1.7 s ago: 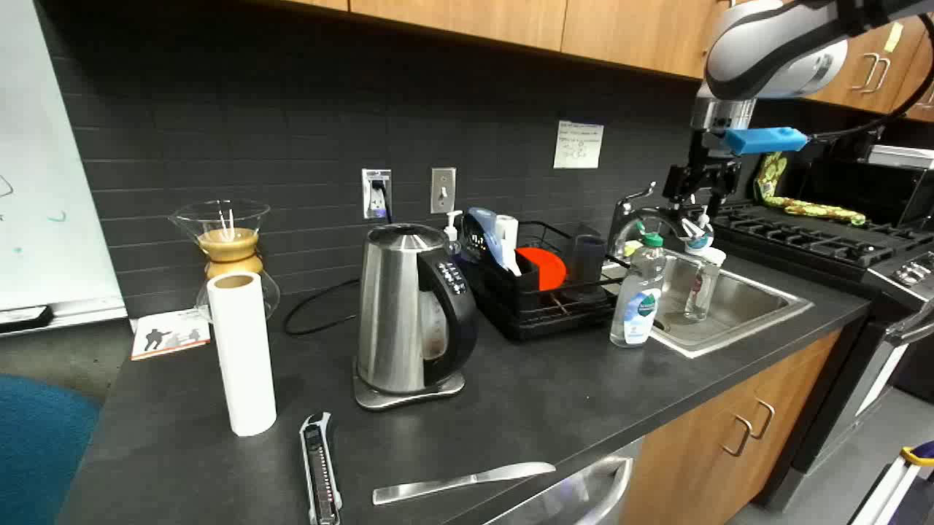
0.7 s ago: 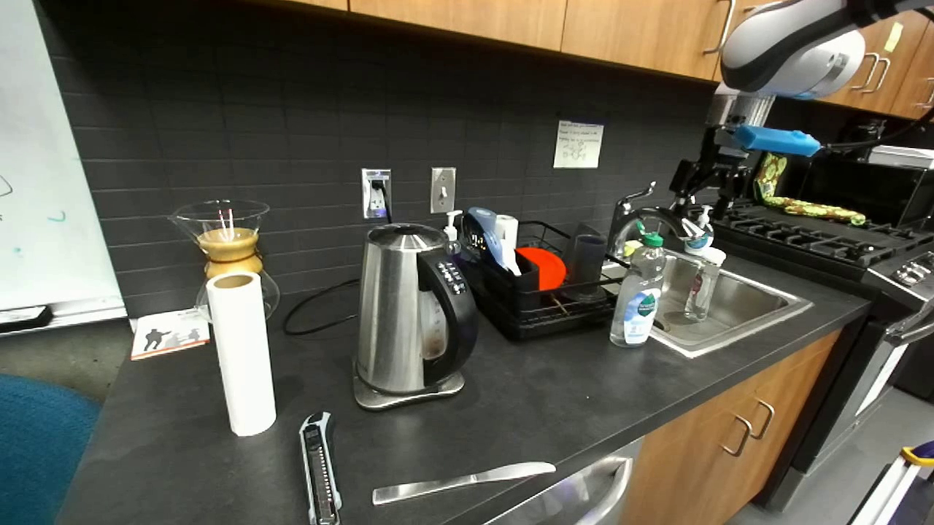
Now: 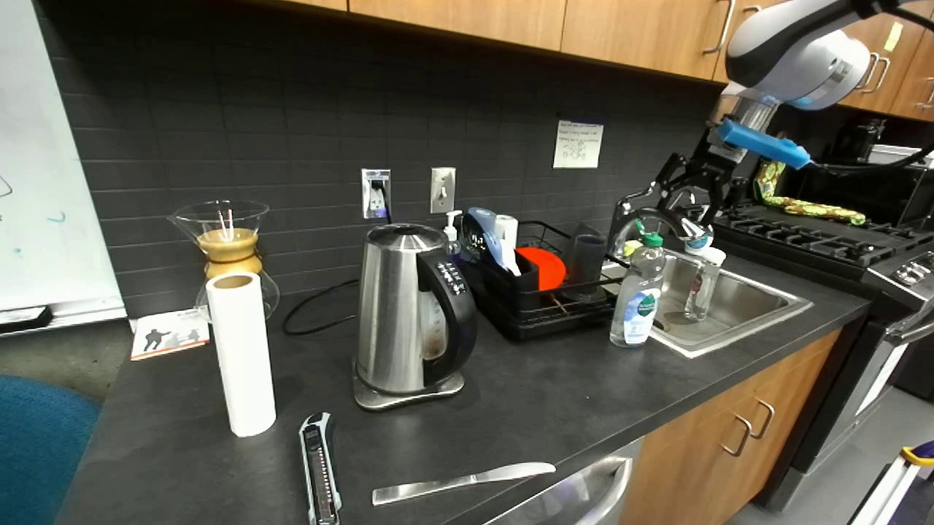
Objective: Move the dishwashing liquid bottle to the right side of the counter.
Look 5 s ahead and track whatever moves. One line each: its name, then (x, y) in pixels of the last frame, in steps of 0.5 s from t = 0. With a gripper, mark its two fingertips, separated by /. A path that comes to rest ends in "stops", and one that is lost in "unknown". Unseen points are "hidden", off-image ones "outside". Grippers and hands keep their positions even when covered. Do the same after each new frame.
clear dishwashing liquid bottle with green cap: (638, 293) (638, 293) (638, 293) (638, 293) (638, 293) (636, 293) (632, 292) (636, 291) (662, 289) (689, 275) (726, 263)
gripper: (701, 228)/(661, 214) (697, 243)/(652, 227) (712, 262)/(667, 240) (694, 270)/(657, 241) (680, 274)/(646, 244) (661, 277)/(630, 247) (645, 278)/(626, 259) (649, 278)/(629, 260) (676, 276)/(654, 259) (705, 258)/(682, 241) (745, 245)/(718, 230)

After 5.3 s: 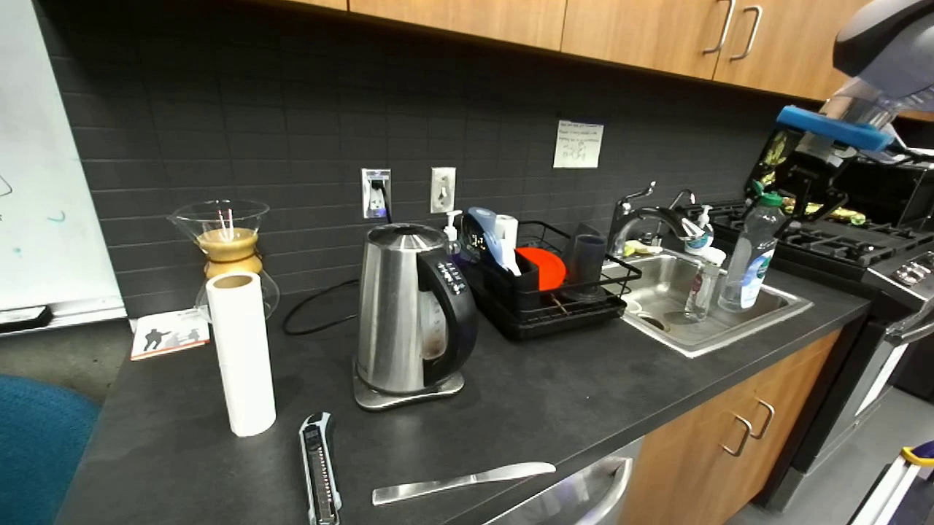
clear dishwashing liquid bottle with green cap: (752, 257) (783, 248) (797, 230) (810, 215) (818, 208) (836, 211) (835, 213) (831, 220) (839, 225) (842, 230) (833, 246)
gripper: (773, 239)/(744, 224) (807, 233)/(776, 217) (822, 215)/(791, 200) (837, 198)/(806, 186) (844, 189)/(813, 179) (865, 192)/(835, 183) (864, 193)/(835, 185) (856, 201)/(828, 194) (865, 206)/(836, 199) (866, 210)/(837, 205) (864, 219)/(835, 214)

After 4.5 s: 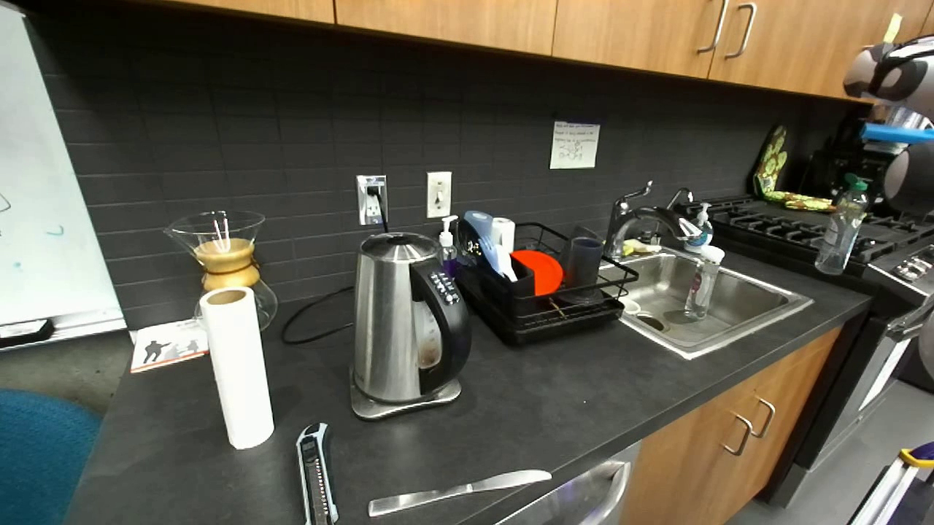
clear dishwashing liquid bottle with green cap: (842, 230) (832, 247) (823, 261) stops
gripper: (867, 211)/(838, 205) (864, 220)/(835, 215) (860, 222)/(832, 217) (859, 219)/(832, 214) (864, 204)/(836, 199) (871, 187)/(843, 183) (864, 173)/(836, 168) (860, 166)/(832, 161) (866, 161)/(839, 155) (878, 158)/(850, 152) (878, 158)/(851, 152)

